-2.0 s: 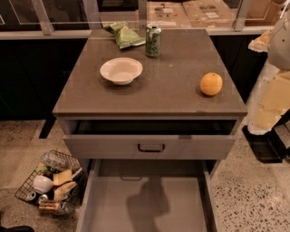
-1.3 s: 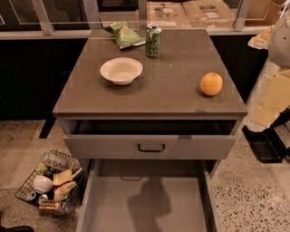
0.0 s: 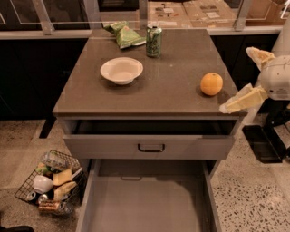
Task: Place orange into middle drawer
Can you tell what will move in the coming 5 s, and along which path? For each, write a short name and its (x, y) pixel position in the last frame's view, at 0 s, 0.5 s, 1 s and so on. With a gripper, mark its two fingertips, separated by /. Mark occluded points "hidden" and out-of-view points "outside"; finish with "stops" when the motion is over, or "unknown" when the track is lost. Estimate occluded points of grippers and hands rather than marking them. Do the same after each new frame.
white gripper with yellow fingers: (222, 109)/(248, 50) (216, 106)/(247, 54) (215, 106)/(247, 56) (203, 106)/(235, 62) (185, 102)/(216, 68) (184, 96)/(219, 63) (189, 91)/(230, 57) (192, 92)/(233, 61) (195, 94)/(236, 64) (197, 90)/(223, 72) (201, 86)/(216, 75)

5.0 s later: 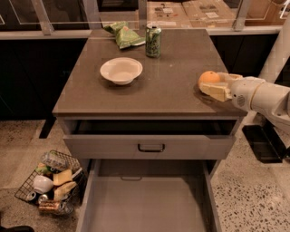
orange: (209, 82) (207, 82) (206, 80) (208, 77) (211, 87) (214, 109) (218, 142) (209, 165) (199, 169) (181, 177) (157, 188)
white gripper with yellow fingers: (201, 86)/(216, 75) (198, 87)/(214, 75) (198, 85)/(213, 73) (200, 83)/(215, 68) (204, 95)/(217, 76) (208, 120)/(218, 96) (214, 155)/(221, 127) (206, 178)/(211, 150) (195, 181)/(201, 156) (177, 188)/(183, 165) (153, 198)/(159, 176)

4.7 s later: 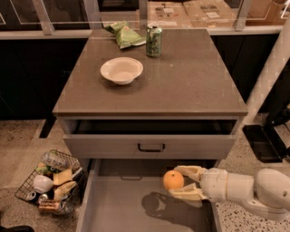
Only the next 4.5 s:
orange: (174, 181) (148, 191) (138, 194) (136, 195) (135, 199) (132, 204) (129, 206) stops
white gripper with yellow fingers: (170, 192)/(175, 169) (145, 202)/(151, 179) (135, 204)/(141, 183) (133, 204)/(139, 184) (131, 209)/(137, 189) (128, 213)/(134, 194) (126, 215)/(131, 196) stops

